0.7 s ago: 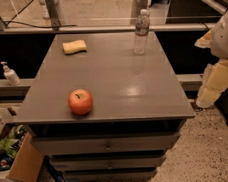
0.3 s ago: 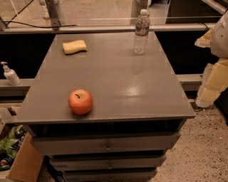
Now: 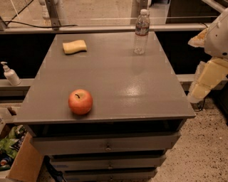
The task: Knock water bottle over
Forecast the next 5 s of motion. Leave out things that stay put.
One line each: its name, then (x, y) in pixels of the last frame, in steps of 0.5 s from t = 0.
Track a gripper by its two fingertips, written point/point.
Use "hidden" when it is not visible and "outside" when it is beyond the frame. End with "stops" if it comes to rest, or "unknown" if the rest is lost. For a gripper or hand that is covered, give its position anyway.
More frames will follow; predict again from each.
clear plastic water bottle: (142, 33) (142, 33) (142, 33) (142, 33) (142, 33) (142, 33) (142, 33) (142, 33) (142, 33) (138, 34) (128, 41)
robot gripper: (191, 100)/(188, 43) (172, 85)/(175, 38) (162, 74)/(169, 33) (157, 65)/(167, 28) (151, 57)/(165, 23) (145, 54)/(161, 26) (137, 49)/(156, 23) (136, 44)/(151, 20) (134, 39)/(147, 17) (134, 42)/(144, 18) (137, 47)/(141, 22)

